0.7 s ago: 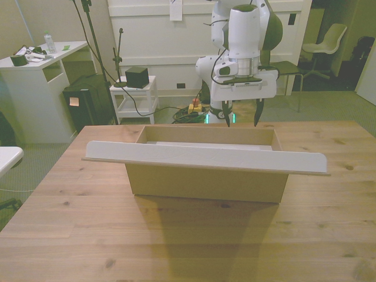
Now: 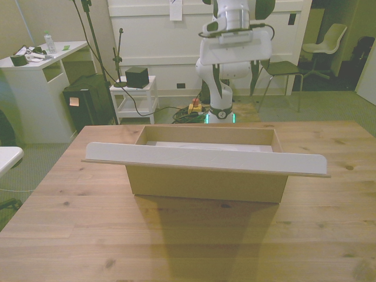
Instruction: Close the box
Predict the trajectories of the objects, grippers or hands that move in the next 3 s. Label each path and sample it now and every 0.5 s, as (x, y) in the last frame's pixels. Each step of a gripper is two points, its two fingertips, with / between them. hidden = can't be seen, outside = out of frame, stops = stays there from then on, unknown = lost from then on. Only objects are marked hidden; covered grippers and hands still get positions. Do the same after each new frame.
cardboard box with hinged lid: (207, 163) (207, 163) (207, 163) (207, 163) (207, 163) (207, 163) (209, 143)
gripper: (224, 96)/(251, 94) (177, 78)/(208, 76) (159, 63)/(199, 62) (142, 64)/(191, 64) (127, 124)/(179, 128) (144, 175)/(191, 180) (163, 115)/(203, 112)

